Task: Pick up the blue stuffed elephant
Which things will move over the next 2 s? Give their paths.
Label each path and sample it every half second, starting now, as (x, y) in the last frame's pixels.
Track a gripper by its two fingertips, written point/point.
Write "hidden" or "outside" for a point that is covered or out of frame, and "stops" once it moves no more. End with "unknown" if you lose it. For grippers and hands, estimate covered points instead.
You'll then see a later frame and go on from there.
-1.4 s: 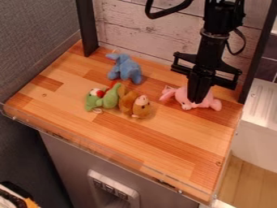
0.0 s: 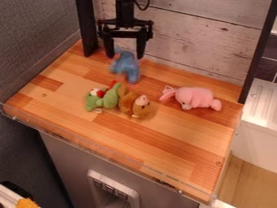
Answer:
blue stuffed elephant: (126, 65) (127, 66) (129, 67) stops
black robot gripper: (111, 57)/(140, 58) (111, 62)/(140, 64) (114, 69)/(141, 70) (118, 74)/(142, 75) (123, 76)/(140, 76)

